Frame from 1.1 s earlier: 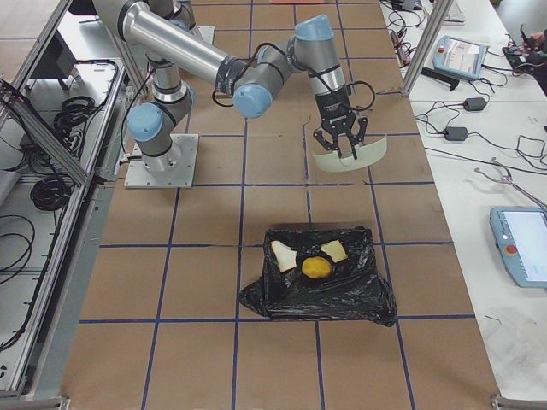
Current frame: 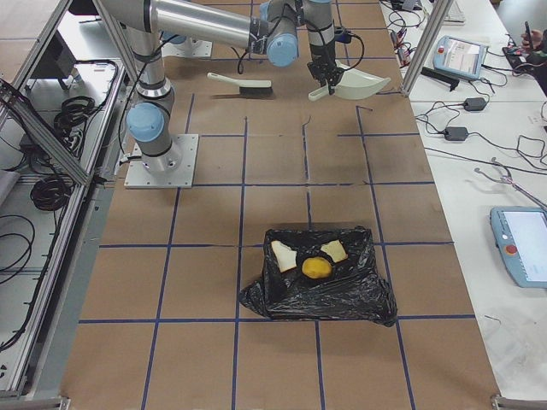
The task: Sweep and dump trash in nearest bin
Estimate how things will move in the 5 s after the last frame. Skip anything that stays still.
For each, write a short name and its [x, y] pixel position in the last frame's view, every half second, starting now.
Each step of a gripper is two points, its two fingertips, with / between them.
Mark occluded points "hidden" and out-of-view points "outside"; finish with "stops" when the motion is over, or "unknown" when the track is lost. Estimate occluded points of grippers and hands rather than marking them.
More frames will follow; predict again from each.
pale green dustpan: [354, 85] [341, 79] [339, 80] [338, 82] stops
robot's right gripper: [325, 91]/[331, 94] [312, 79]/[316, 84] [312, 74]/[314, 78] [312, 75]/[313, 80] [311, 79]/[312, 83] [312, 79]/[313, 83] [312, 78]/[313, 83] [313, 74]/[315, 85] [316, 67]/[318, 80] [314, 70]/[318, 86] [305, 80]/[310, 97]

